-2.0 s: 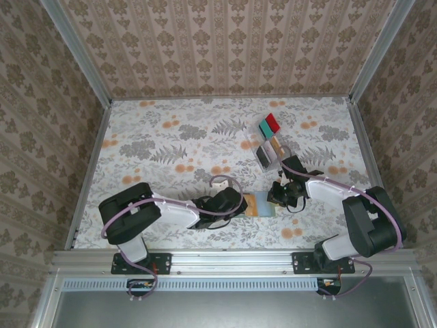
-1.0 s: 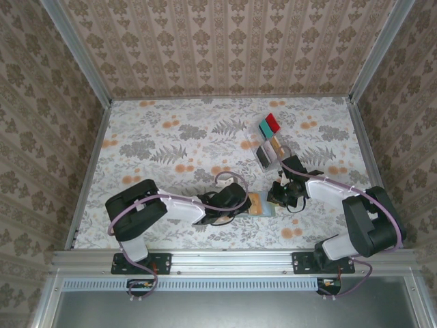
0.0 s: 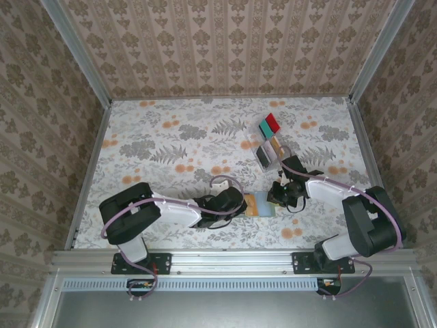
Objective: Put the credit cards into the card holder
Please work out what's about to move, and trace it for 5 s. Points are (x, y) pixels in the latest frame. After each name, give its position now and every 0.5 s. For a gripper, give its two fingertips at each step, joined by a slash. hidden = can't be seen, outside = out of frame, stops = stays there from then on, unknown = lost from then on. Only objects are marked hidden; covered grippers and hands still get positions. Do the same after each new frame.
robot's left gripper: (243, 203)/(243, 203) (246, 202)/(246, 202) (240, 205)/(240, 205) (245, 202)/(246, 202) (241, 203)/(242, 203) (244, 202)/(244, 202) (247, 201)/(247, 201) (249, 201)/(251, 200) (244, 201)/(244, 201) (240, 201)/(240, 201) (240, 198)/(241, 198)

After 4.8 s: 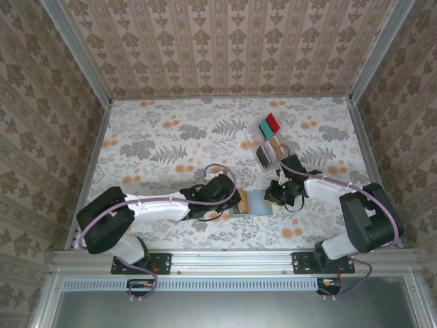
orange credit card: (242, 202) (248, 202) (250, 201) (253, 201) (255, 201) stops
robot's left gripper: (238, 196)/(238, 196) (243, 200)/(243, 200) (245, 198)/(246, 198) (243, 204)/(247, 202) (246, 203)/(249, 202) (250, 202)/(254, 201) (245, 202)/(251, 201) (242, 201)/(248, 200) (247, 200)/(252, 200) (251, 200)/(257, 199) (243, 195)/(253, 193)

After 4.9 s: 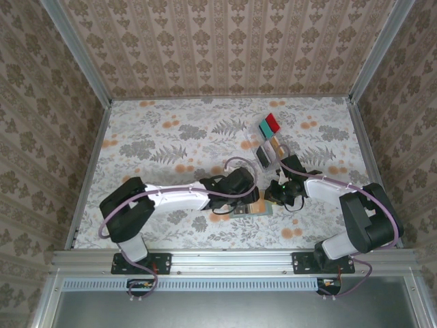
green card holder: (251, 203) (251, 203) (251, 203) (251, 203) (259, 202) stops
robot's left gripper: (245, 196)/(255, 194) (226, 200)/(239, 197) (225, 202)/(238, 199) (229, 201)/(240, 198) (245, 195)/(254, 191) (257, 198)/(265, 194) stops
robot's right gripper: (266, 200)/(268, 201) (266, 199)/(268, 201) (266, 199)/(268, 201) (266, 199)/(268, 201) (265, 200)/(268, 201) (270, 199)/(274, 200) (282, 197)/(288, 199) (279, 198)/(284, 200) stops

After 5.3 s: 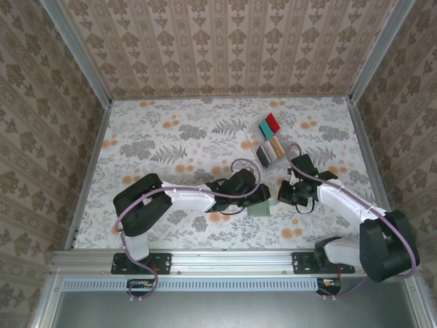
robot's left gripper: (257, 198)/(267, 194) (246, 196)/(256, 194) (244, 203)/(253, 201) (248, 201)/(255, 200) (249, 201)/(255, 200) (250, 201)/(255, 200) (250, 201)/(255, 200) (250, 201)/(254, 200) (249, 201)/(254, 200) (239, 203)/(246, 201) (228, 192)/(241, 190)
robot's right gripper: (280, 199)/(280, 199) (279, 198)/(279, 198) (277, 199)/(277, 199) (268, 197)/(268, 197) (264, 199)/(264, 199) (263, 200)/(263, 200) (261, 200)/(261, 200) (261, 200)/(261, 200) (261, 200)/(261, 200) (258, 200)/(264, 201) (289, 167)/(312, 171)

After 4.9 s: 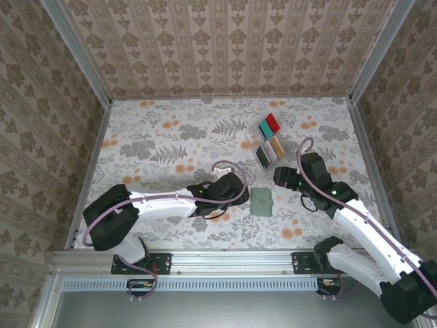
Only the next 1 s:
robot's left gripper: (234, 194)/(244, 192) (173, 169)/(198, 164) (122, 170)/(148, 162)
robot's right gripper: (278, 173)/(297, 176) (306, 157)/(329, 161) (297, 156)/(320, 158)

